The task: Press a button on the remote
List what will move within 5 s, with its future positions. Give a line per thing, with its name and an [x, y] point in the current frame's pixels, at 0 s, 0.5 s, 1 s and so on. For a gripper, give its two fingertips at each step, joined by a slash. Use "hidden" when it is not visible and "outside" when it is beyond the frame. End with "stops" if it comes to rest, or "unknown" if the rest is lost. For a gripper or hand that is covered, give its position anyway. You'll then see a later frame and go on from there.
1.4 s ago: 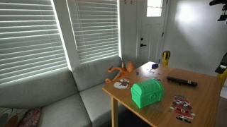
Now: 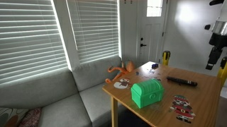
gripper: [211, 63]/[208, 69] [199, 67]/[199, 70] [193, 72]/[193, 72] [188, 74]/[188, 74] [185, 76]/[185, 76] [183, 77]/[183, 77] [182, 79]/[182, 79] stops

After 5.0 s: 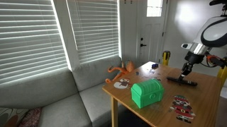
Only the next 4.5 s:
gripper: [180, 79]/[180, 79] [180, 79]/[180, 79] [180, 79]/[180, 79] [180, 79]/[180, 79] [180, 79]/[180, 79] [180, 79]/[180, 79] [180, 78]/[180, 79] [182, 71]/[182, 74] [190, 66]/[189, 70] [196, 63]/[195, 66]

